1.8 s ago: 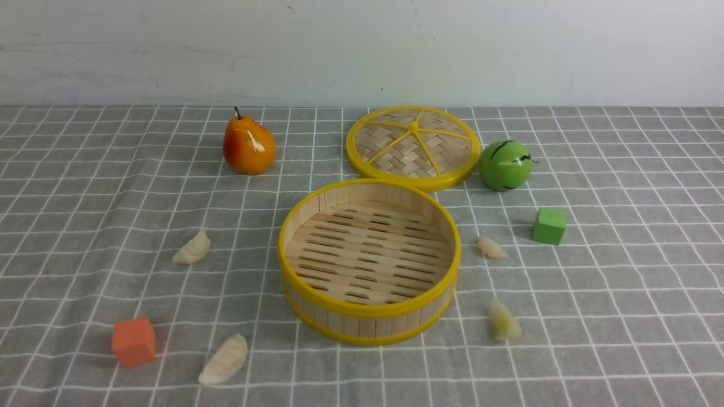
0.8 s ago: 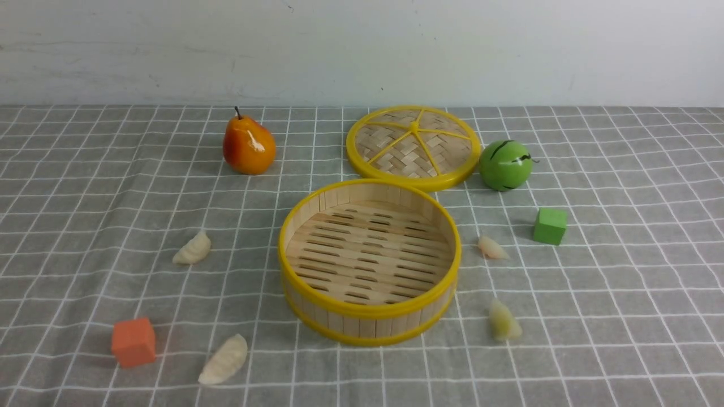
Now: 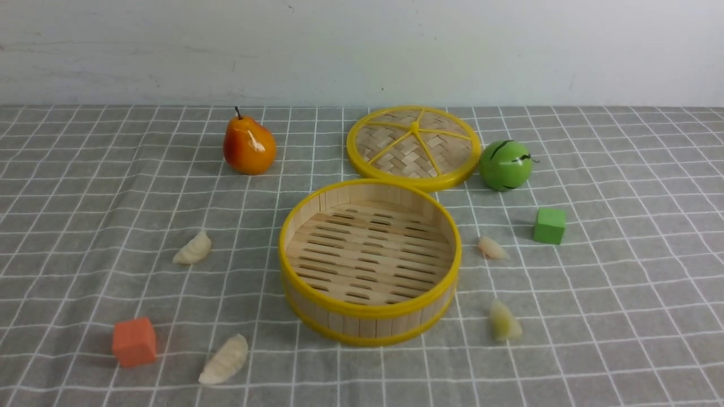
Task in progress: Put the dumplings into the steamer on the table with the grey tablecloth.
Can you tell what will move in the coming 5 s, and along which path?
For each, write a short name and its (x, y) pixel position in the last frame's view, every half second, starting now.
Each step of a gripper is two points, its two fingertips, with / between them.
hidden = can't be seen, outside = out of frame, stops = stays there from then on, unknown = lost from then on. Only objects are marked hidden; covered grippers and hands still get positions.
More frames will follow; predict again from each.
small white dumpling: (193, 249) (193, 249) (193, 249) (197, 246) (237, 239) (285, 230) (334, 222) stops
large white dumpling: (224, 360) (224, 360) (224, 360) (224, 360) (225, 359) (227, 358) (228, 357) (264, 322) (305, 286) (325, 269) (329, 266)
robot's left gripper: outside (69, 210)/(69, 210) (157, 224)/(191, 221) (203, 245)/(217, 249) (325, 176)/(339, 176) (324, 207)/(359, 207) (196, 319)/(234, 326) (226, 349)/(244, 353) (304, 248)/(321, 247) (310, 250)/(349, 250) (206, 160)/(213, 161)
robot's right gripper: outside outside (698, 360)/(700, 360) (698, 352)/(700, 351) (694, 349)/(697, 348) (688, 346)/(692, 346) (678, 348)/(682, 347) (673, 347)/(679, 346) (672, 345)/(680, 345) (652, 351)/(677, 349) (518, 313)/(549, 301)

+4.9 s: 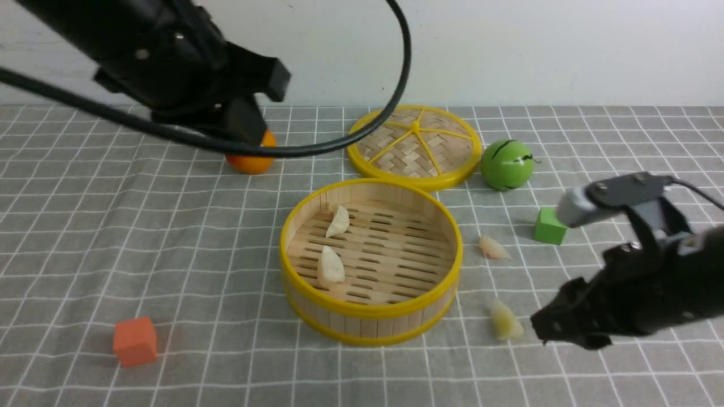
pale green dumpling: (503, 321) (511, 331) (455, 313) (382, 288) (386, 277) stops
small pinkish dumpling: (491, 248) (491, 248) (491, 248) (491, 248) (491, 248) (494, 248) (458, 231) (395, 215) (393, 220) (390, 225) (389, 228)
robot's left gripper: (239, 138)/(257, 139) (89, 323)/(89, 323) outside outside outside outside stops
robot's right gripper: (536, 327)/(566, 315) (495, 333)/(518, 326) (453, 252)/(471, 244) (379, 281)/(399, 269) (448, 193)/(486, 178) (488, 248)/(504, 242) (497, 214)/(507, 210) (386, 200)/(396, 195) (376, 189)/(408, 172) outside (649, 295)/(649, 295)

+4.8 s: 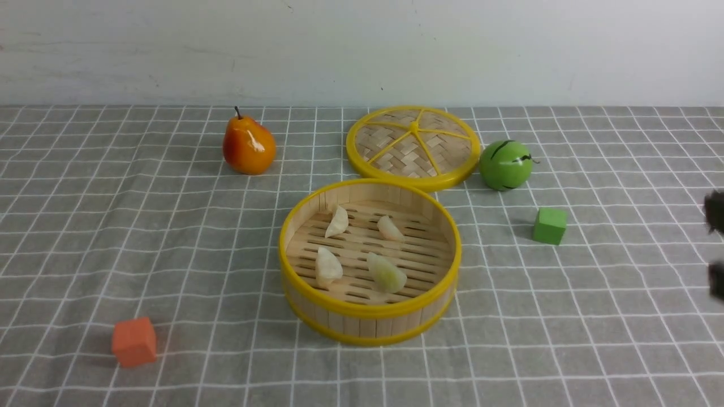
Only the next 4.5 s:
robot's right gripper: (711, 203)/(711, 203) (635, 344)/(635, 343) outside outside outside outside stops

